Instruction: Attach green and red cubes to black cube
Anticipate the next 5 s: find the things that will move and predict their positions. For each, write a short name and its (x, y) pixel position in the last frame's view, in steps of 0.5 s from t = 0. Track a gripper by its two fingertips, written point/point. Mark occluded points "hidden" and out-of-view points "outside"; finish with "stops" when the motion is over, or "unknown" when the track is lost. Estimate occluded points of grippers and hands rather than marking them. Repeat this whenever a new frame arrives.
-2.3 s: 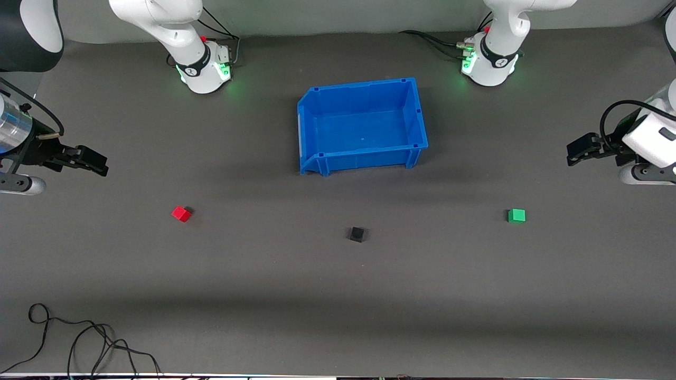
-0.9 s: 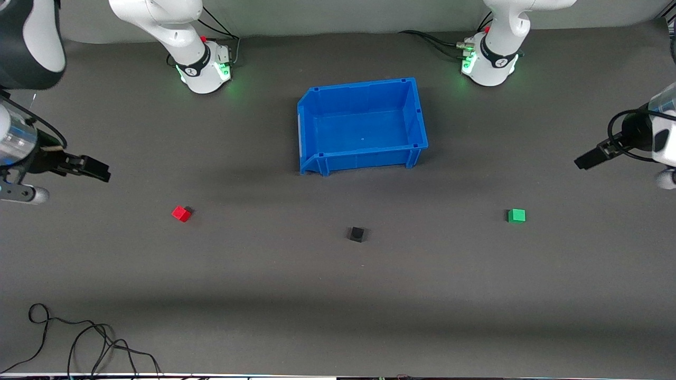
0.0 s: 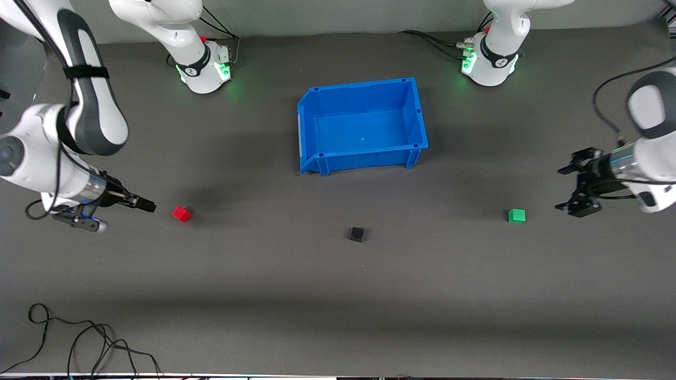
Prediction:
red cube: (182, 213) (182, 213) (182, 213) (182, 214) (183, 215) (190, 217) (213, 223) (236, 230) (258, 232) (282, 230) (304, 228)
green cube: (517, 215) (517, 215) (517, 215) (517, 216) (517, 219) (517, 224) (517, 231) (516, 239) (480, 244) (429, 246) (394, 244)
robot's left gripper: (557, 207)/(560, 174) (534, 219)/(532, 191) (521, 231)/(517, 204) (520, 232)/(515, 206) (517, 227)/(515, 215) (519, 229)/(517, 218) (520, 232)/(518, 221) (524, 246)/(522, 234) (478, 251)/(476, 239) (425, 254)/(423, 242) (389, 248)/(389, 237)
robot's right gripper: (126, 200)/(153, 208) (153, 210)/(175, 221) (167, 210)/(186, 223) (177, 213)/(189, 222) (177, 214)/(188, 222) (179, 216)/(186, 222) (183, 219)/(189, 226) (226, 228)/(228, 238) (258, 230)/(258, 241) (281, 226)/(280, 237) (302, 222)/(300, 234)

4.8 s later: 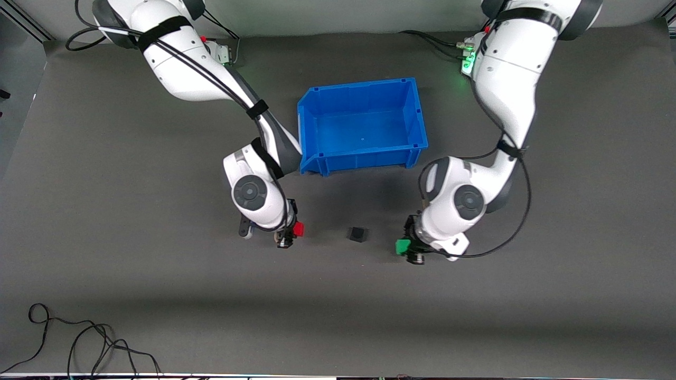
red cube: (297, 229) (312, 227) (319, 231) (320, 230) (326, 233) (332, 236) (337, 237) (338, 237) (341, 234) stops
green cube: (404, 247) (381, 239) (374, 235) (371, 235) stops
robot's left gripper: (403, 253)/(402, 242) (380, 245)/(380, 234) (373, 242)/(373, 231) (370, 242)/(370, 232) (368, 242)/(367, 231) (368, 242)/(368, 231) (368, 241)/(367, 231) (368, 241)/(367, 231) (366, 241)/(364, 228) (385, 256)/(382, 229) (443, 269)/(443, 239)
robot's right gripper: (295, 224)/(293, 236) (311, 222)/(309, 234) (317, 226)/(314, 237) (319, 225)/(316, 236) (324, 220)/(322, 231) (331, 230)/(330, 241) (333, 234)/(332, 245) (334, 234)/(334, 245) (339, 231)/(339, 242) (341, 229)/(341, 244) (333, 228)/(334, 256)

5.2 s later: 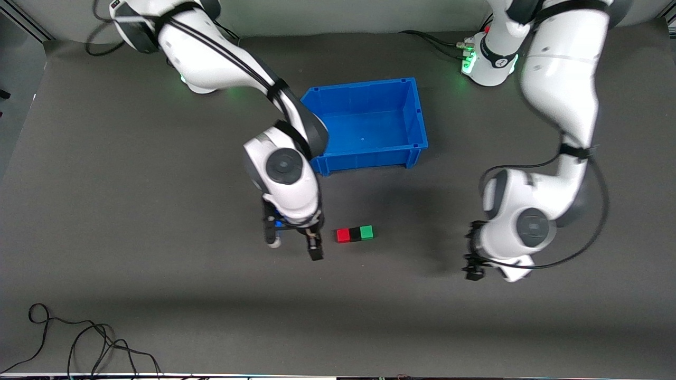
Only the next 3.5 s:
robot's left gripper: (464, 268)/(467, 238) (522, 238)/(543, 211) (557, 200)/(592, 186) (569, 196)/(609, 188) (589, 184)/(634, 179) (589, 177)/(635, 173) (592, 163)/(640, 162) (577, 160)/(625, 161)
robot's right gripper: (316, 224)/(320, 254) (233, 194)/(246, 227) (123, 156)/(149, 182) (51, 144)/(83, 156) (53, 167)/(88, 173) (58, 169)/(95, 173) stops

